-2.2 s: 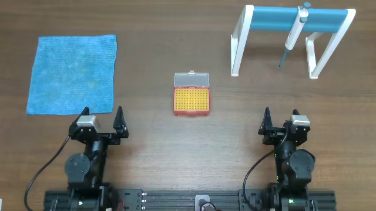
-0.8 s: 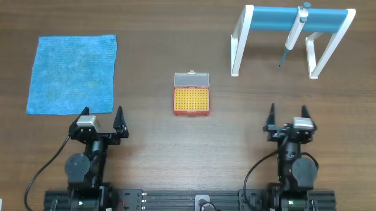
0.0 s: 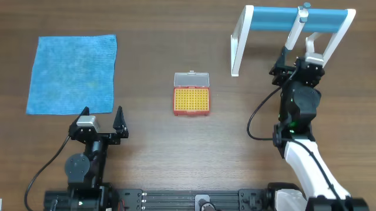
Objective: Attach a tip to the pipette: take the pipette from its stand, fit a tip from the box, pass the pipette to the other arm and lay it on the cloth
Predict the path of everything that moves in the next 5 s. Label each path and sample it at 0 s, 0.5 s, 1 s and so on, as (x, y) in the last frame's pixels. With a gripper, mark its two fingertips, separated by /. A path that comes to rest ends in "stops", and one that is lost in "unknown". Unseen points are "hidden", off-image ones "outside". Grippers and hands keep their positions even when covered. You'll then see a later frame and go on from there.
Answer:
white and blue pipette: (295, 32) (295, 32) (295, 32) (295, 32) (294, 30) (289, 29) (252, 37) (215, 45) (204, 57) (203, 73) (198, 79)
robot's right gripper: (287, 46)/(313, 52) (278, 40)/(303, 43) (280, 36)/(304, 39) (284, 33)/(301, 35) (290, 34)/(294, 34) (294, 27)/(297, 27) (268, 28)/(272, 28) (202, 53)/(205, 52) (194, 50)/(197, 49) (197, 78)/(199, 77) (193, 80)/(196, 79)

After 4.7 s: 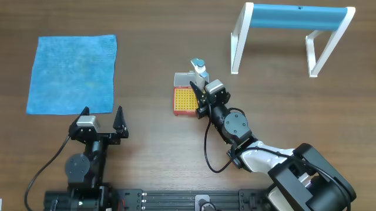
white and blue pipette: (200, 79) (198, 79) (196, 78) stops
robot's right gripper: (195, 80)/(198, 78) (193, 80)/(195, 78) (189, 78)/(191, 77) (189, 79)/(191, 78) (188, 79)/(190, 78) (188, 80)/(190, 78) (188, 80)/(190, 78) (188, 80)/(190, 78) (188, 79)/(191, 77) (187, 78)/(190, 76) (190, 81)/(192, 80)

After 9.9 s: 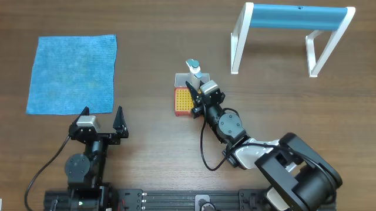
white and blue pipette: (195, 79) (204, 75) (209, 74) (212, 73) (212, 72) (214, 71) (215, 70) (213, 71) (211, 72) (193, 90) (185, 110)
yellow pipette tip: hidden (194, 96) (193, 90) (193, 89) (192, 88) (185, 91) (178, 95) (174, 100) (170, 104) (172, 134) (182, 162)
robot's left gripper: (89, 105)/(120, 105) (89, 105)/(120, 105) (89, 105)/(120, 105) (89, 105)/(120, 105) (90, 105)/(120, 105) (89, 105)/(120, 105) (99, 106)/(122, 104) (116, 109)/(119, 102) (112, 109)/(116, 101) (123, 111)/(128, 106) (147, 104)/(151, 105)
robot's right gripper: (191, 79)/(194, 78) (198, 70)/(201, 68) (201, 69)/(204, 68) (203, 68)/(206, 66) (202, 68)/(206, 67) (202, 69)/(205, 67) (203, 68)/(205, 67) (202, 69)/(203, 68) (201, 69)/(202, 68) (177, 97)/(178, 96) (177, 119)/(178, 119)

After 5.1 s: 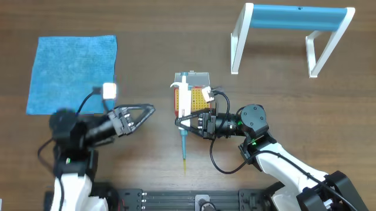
white and blue pipette: (184, 114) (174, 121) (172, 123) (171, 120) (171, 116) (155, 108) (116, 96) (77, 90) (56, 77) (55, 85) (58, 61)
yellow pipette tip: (184, 166) (176, 174) (173, 176) (176, 171) (178, 166) (170, 154) (136, 143) (93, 142) (63, 130) hidden hidden
robot's left gripper: (153, 103)/(155, 105) (174, 108)/(172, 112) (176, 102)/(176, 106) (182, 105)/(182, 105) (182, 99)/(182, 100) (157, 89)/(159, 88) (120, 74)/(123, 72) (71, 76)/(76, 74) (56, 64)/(62, 63) (58, 77)/(63, 77) (61, 54)/(66, 54)
robot's right gripper: (177, 120)/(178, 120) (167, 128)/(167, 127) (164, 130)/(165, 129) (164, 130)/(165, 129) (163, 131)/(166, 129) (188, 112)/(191, 115) (201, 100)/(203, 103) (219, 88)/(223, 93) (237, 75)/(249, 84) (228, 56)/(245, 63) (225, 57)/(242, 64)

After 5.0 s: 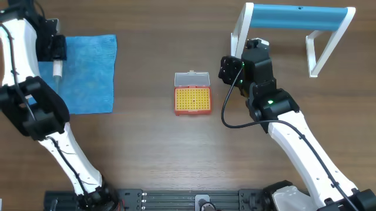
white and blue pipette: (58, 61) (66, 69) (71, 74) (71, 74) (73, 77) stops
robot's left gripper: (61, 54)/(66, 54) (72, 60)/(77, 60) (74, 66)/(78, 65) (66, 66)/(87, 64) (64, 72)/(88, 70) (30, 57)/(65, 52) (114, 117)/(144, 118) (109, 137)/(137, 130) stops
robot's right gripper: (225, 57)/(242, 64) (217, 62)/(235, 68) (216, 62)/(233, 69) (216, 62)/(233, 69) (216, 62)/(233, 69) (242, 73)/(261, 79) (261, 105)/(284, 105) (283, 166)/(306, 162) (277, 163)/(298, 160) (277, 164)/(298, 160) (304, 130)/(330, 135)

